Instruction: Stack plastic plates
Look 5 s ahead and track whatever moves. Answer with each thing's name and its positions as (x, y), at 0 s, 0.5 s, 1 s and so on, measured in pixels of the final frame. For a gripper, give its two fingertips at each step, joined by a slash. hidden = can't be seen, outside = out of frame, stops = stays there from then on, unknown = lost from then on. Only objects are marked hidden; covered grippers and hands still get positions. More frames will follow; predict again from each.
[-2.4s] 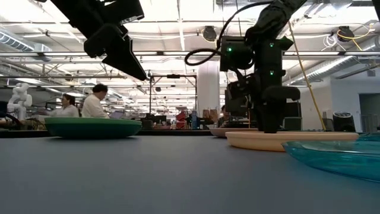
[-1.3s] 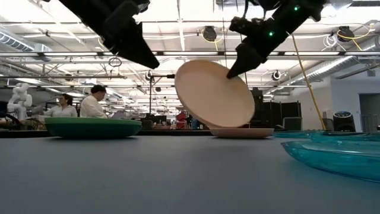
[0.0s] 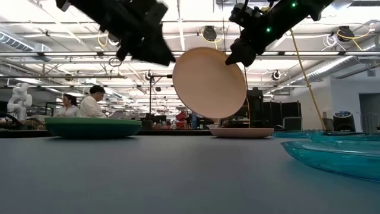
beige plastic plate: (210, 83) (203, 78) (196, 72) (188, 71) (173, 87) (146, 76) (127, 81) (107, 85) (96, 98) (96, 103) (99, 111)
robot's left gripper: (169, 62)/(175, 58) (170, 64)/(177, 61) (171, 63)/(177, 60) (172, 62)/(174, 61) (158, 79)/(160, 78) (134, 69)/(136, 69) (115, 60)/(117, 60) (95, 78)/(98, 77) (82, 91)/(86, 89) (80, 91)/(88, 89) (80, 80)/(88, 79)
robot's right gripper: (225, 61)/(226, 61) (219, 55)/(220, 55) (213, 49)/(213, 49) (212, 50)/(214, 49) (219, 53)/(225, 51) (220, 55)/(226, 53) stops

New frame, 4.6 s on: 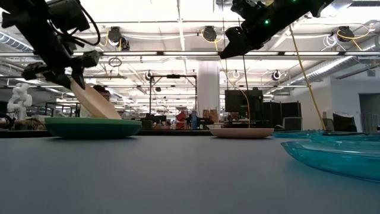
beige plastic plate: (97, 103) (99, 113) (101, 121) stops
pink plastic plate: (242, 133) (242, 133) (242, 133) (242, 133) (242, 133) (242, 133) (242, 133) (218, 117) (186, 103) (145, 102) (118, 109)
robot's left gripper: (77, 90)/(86, 88) (80, 80)/(87, 79) (94, 84)/(101, 83) (98, 80)/(103, 80) (93, 70)/(98, 72) (89, 70)/(94, 73) (89, 70)/(95, 73) (96, 65)/(102, 68) (92, 36)/(98, 37) (86, 28)/(92, 27) (86, 28)/(92, 27)
robot's right gripper: (221, 56)/(227, 54) (221, 56)/(227, 54) (216, 57)/(222, 56) (211, 66)/(217, 70) (216, 102)/(221, 102) (220, 132)/(227, 131) (220, 136)/(221, 135) (206, 122)/(207, 122) (173, 92)/(173, 92) (135, 98)/(135, 98) (121, 110)/(120, 108)

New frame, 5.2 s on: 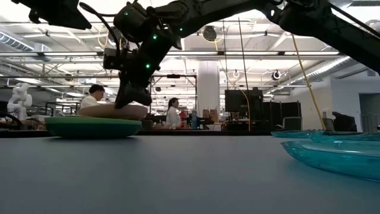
pink plastic plate: (112, 112) (103, 116) stops
translucent blue plate: (348, 139) (348, 139) (348, 139) (348, 139) (348, 139) (348, 139) (347, 137) (340, 128) (330, 137) (246, 109) (172, 92)
robot's left gripper: (87, 28)/(92, 27) (87, 29)/(92, 27) (89, 30)/(94, 29) (91, 32)/(96, 31) (92, 33)/(96, 32) (93, 34)/(97, 32) (93, 33)/(97, 31) (93, 32)/(97, 31) (92, 31)/(96, 29) stops
robot's right gripper: (117, 108)/(117, 104) (123, 94)/(125, 90) (164, 81)/(166, 82) (198, 79)/(199, 80) (212, 56)/(210, 57) (270, 91)/(273, 92) (309, 126)/(317, 124) (309, 137)/(313, 135) (303, 136)/(303, 136) (236, 94)/(236, 94) (170, 84)/(170, 84)

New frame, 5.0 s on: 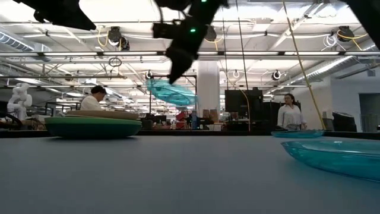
translucent blue plate: (172, 92) (122, 98) (115, 96) hidden hidden hidden hidden hidden hidden hidden hidden
robot's right gripper: (170, 84)/(170, 84) (129, 96)/(129, 96) (121, 94)/(121, 94) (120, 98)/(120, 97) (136, 103)/(137, 100) (185, 94)/(186, 92) (209, 101)/(209, 100) (260, 109)/(264, 108) (272, 122)/(280, 119) (273, 138)/(280, 135) (276, 137)/(276, 137)

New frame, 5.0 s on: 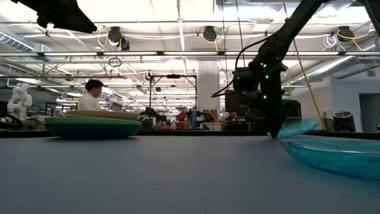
translucent blue plate: (293, 128) (279, 127) (230, 116) (180, 105) (131, 94) (119, 101) (116, 105) hidden hidden hidden hidden
robot's right gripper: (276, 137)/(276, 137) (263, 120)/(263, 120) (209, 89)/(209, 89) (161, 80)/(161, 80) (129, 91)/(129, 91) (121, 97)/(121, 97) (122, 98)/(122, 95) (126, 98)/(128, 96) (170, 90)/(170, 90) (241, 80)/(237, 83) (340, 112)/(330, 118)

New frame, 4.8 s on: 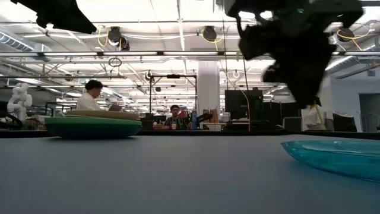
translucent blue plate: (353, 159) (353, 159) (353, 159) (351, 159) (335, 154) (246, 123) (170, 84) (141, 64) (125, 85) (119, 104) hidden
robot's right gripper: (308, 105)/(302, 109) (324, 120)/(310, 122) (317, 130)/(300, 132) (322, 155)/(306, 154) (303, 149)/(302, 149) (246, 109)/(246, 109) (173, 73)/(173, 73) (166, 68)/(166, 68) (148, 84)/(148, 84) (140, 94)/(142, 95) (134, 92)/(139, 96)

